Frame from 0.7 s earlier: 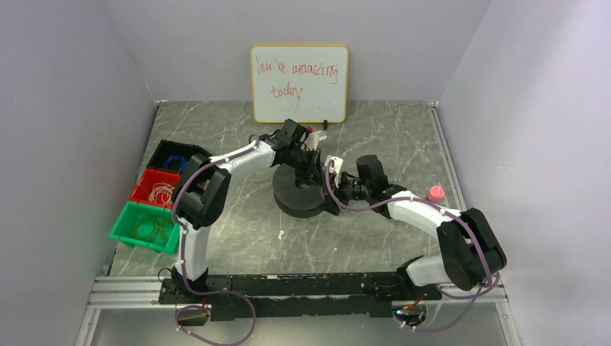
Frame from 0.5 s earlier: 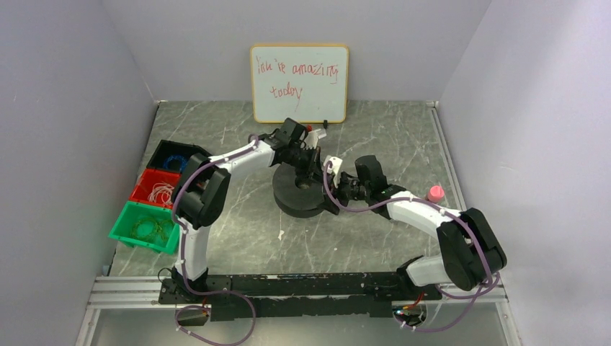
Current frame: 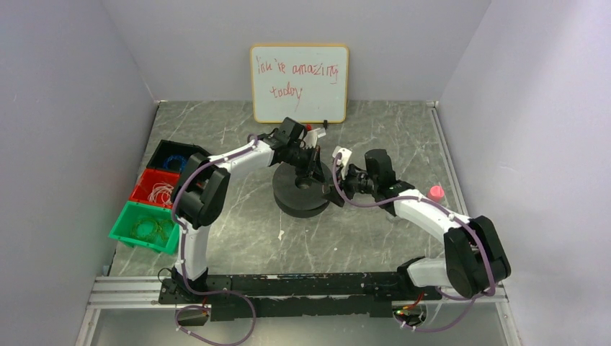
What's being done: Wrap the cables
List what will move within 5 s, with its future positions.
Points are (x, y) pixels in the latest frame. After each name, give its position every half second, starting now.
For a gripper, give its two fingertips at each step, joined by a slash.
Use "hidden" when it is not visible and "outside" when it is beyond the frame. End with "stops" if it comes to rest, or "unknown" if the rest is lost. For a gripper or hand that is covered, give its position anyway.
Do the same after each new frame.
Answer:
robot's left gripper: (326, 183)/(326, 183) (327, 184)/(327, 184) (325, 185)/(325, 185) (325, 191)/(325, 191) (323, 198)/(324, 199) (305, 167)/(314, 180) (292, 168)/(304, 184) (292, 168)/(303, 184) (297, 180)/(307, 193) (300, 180)/(312, 189) (300, 182)/(311, 186)
robot's right gripper: (321, 196)/(329, 181) (322, 194)/(327, 186) (325, 190)/(325, 190) (330, 191)/(330, 191) (331, 192)/(331, 192) (335, 196)/(335, 196) (335, 215)/(335, 215) (336, 212)/(336, 212) (335, 200)/(335, 200) (333, 188)/(333, 188) (327, 176)/(327, 176)

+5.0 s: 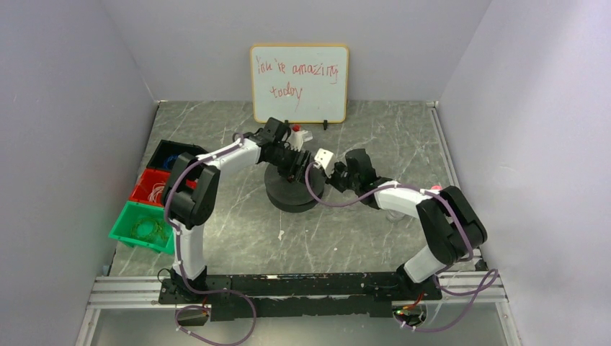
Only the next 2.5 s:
robot's left gripper: (300, 182)/(311, 186) (296, 181)/(308, 184) (294, 171)/(307, 177) (273, 143)/(289, 155) (224, 159)/(242, 168) (199, 181)/(224, 192)
robot's right gripper: (327, 177)/(327, 177) (319, 174)/(320, 171) (320, 181)/(326, 170) (328, 181)/(341, 159) (356, 164)/(380, 146) (384, 175)/(415, 163)

